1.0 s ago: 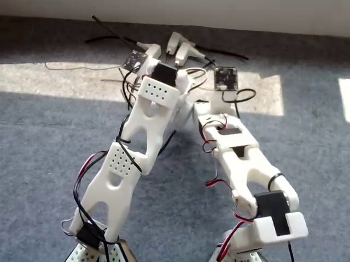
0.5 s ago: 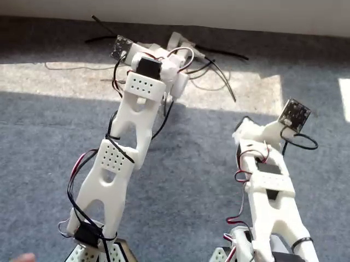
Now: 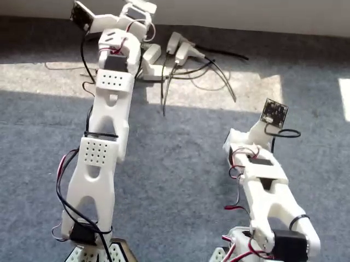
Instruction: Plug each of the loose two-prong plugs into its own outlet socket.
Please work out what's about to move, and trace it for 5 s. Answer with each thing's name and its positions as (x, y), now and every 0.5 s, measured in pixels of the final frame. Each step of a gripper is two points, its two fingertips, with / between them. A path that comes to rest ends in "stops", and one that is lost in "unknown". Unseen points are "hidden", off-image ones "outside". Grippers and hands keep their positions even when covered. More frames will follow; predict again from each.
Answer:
white plug with black cord: (143, 7) (163, 33) stops
left gripper: (131, 4)/(144, 3) (109, 14)/(135, 0) (44, 16)/(70, 0) (46, 35)/(77, 35) (57, 83)/(88, 81) (67, 130)/(99, 126) (94, 150)/(122, 148) (101, 174)/(130, 171) (102, 185)/(129, 183) (102, 186)/(110, 186) (101, 186)/(109, 186)
right gripper: (232, 140)/(237, 139) (230, 136)/(235, 136) (230, 136)/(235, 136) (230, 136)/(235, 136) (240, 127)/(246, 127) (251, 117)/(257, 117) (241, 136)/(247, 137) (232, 161)/(239, 163) (229, 180)/(236, 181) stops

